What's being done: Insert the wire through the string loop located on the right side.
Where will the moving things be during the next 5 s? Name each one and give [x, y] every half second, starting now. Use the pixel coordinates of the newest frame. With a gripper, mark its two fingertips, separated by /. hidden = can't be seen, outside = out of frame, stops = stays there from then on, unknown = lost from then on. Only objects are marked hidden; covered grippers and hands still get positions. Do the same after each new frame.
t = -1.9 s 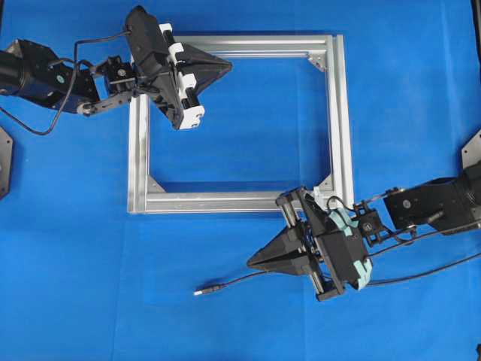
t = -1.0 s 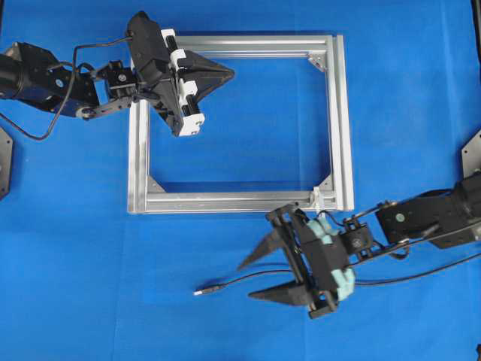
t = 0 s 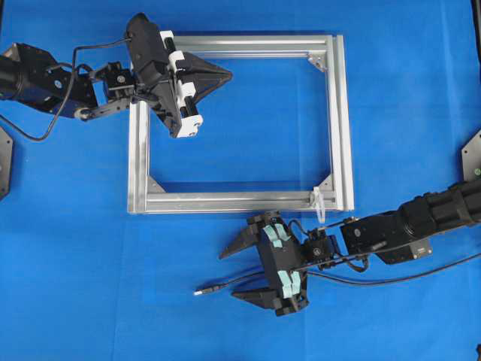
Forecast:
black wire with plug: [338, 279] [337, 278] [335, 277] [335, 276] [335, 276] [335, 276] [340, 274] [361, 263] [392, 249] [405, 237] [405, 220]
robot's right gripper: [223, 300]/[215, 257] [222, 280]/[222, 279] [221, 281]/[220, 280] [223, 282]/[223, 281] [224, 281]/[224, 280] [224, 281]/[224, 280] [224, 281]/[224, 280] [273, 277]/[273, 276] [342, 257]/[342, 256] [363, 248]/[362, 247] [363, 220]/[363, 218]

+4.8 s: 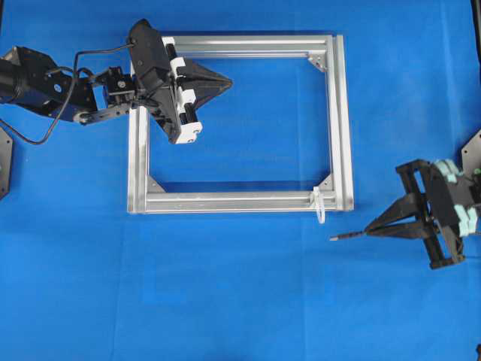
black wire with plug: [405, 228] [405, 208] [405, 204] [405, 203] [405, 203] [404, 203] [394, 205] [386, 208] stops
robot's left gripper: [225, 84]/[226, 87] [224, 84]/[225, 87] [224, 85]/[225, 88] [223, 85]/[224, 88] [224, 85]/[225, 88] [224, 85]/[225, 88] [224, 85]/[225, 88] [224, 86]/[225, 89] [225, 92]/[226, 95] [225, 185]/[225, 189] [214, 227]/[214, 230]
robot's right gripper: [362, 234]/[362, 233] [362, 206]/[362, 205] [362, 207]/[362, 206] [361, 206]/[361, 205] [361, 205]/[361, 204] [361, 205]/[361, 204] [340, 205]/[340, 204] [319, 208]/[319, 207] stops

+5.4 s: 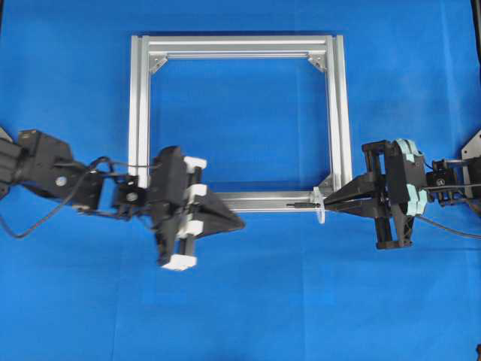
black wire with plug: [384, 209] [384, 209] [384, 209] [383, 209] [383, 210] [383, 210] [383, 210] [383, 211] [382, 211] [382, 211] [358, 210]
robot's left gripper: [241, 221]/[241, 225] [288, 210]/[288, 213] [289, 193]/[289, 232] [292, 186]/[293, 237] [292, 190]/[293, 239] [292, 190]/[294, 239] [292, 191]/[293, 238] [293, 209]/[293, 217] [293, 209]/[293, 216] [293, 210]/[293, 217] [255, 200]/[255, 207]
robot's right gripper: [318, 207]/[318, 206] [318, 208]/[318, 206] [318, 207]/[318, 206] [315, 208]/[315, 207] [315, 208]/[315, 207] [315, 208]/[315, 207] [315, 208]/[315, 207] [315, 209]/[315, 208] [316, 212]/[316, 205] [319, 232]/[316, 183] [319, 232]/[316, 183]

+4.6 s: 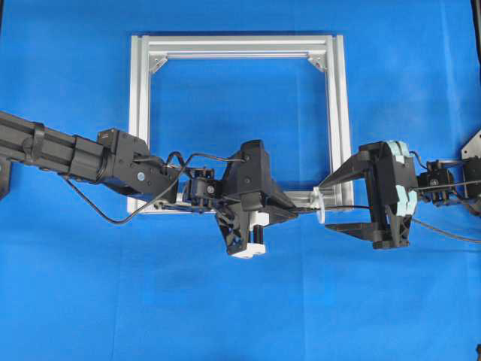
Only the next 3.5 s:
black wire with plug: [382, 211] [351, 210] [321, 209] [295, 208] [294, 208] [307, 206] stops
robot's left gripper: [292, 210]/[293, 217] [235, 195]/[235, 203] [155, 184]/[154, 191] [109, 184]/[108, 191] [109, 186]/[108, 194] [108, 168]/[103, 213] [118, 164]/[111, 213] [118, 155]/[111, 205]
robot's right gripper: [319, 232]/[316, 183] [319, 232]/[316, 183] [320, 233]/[316, 183] [320, 233]/[316, 183] [320, 233]/[316, 183] [321, 233]/[317, 183] [330, 233]/[324, 180] [330, 225]/[324, 170]

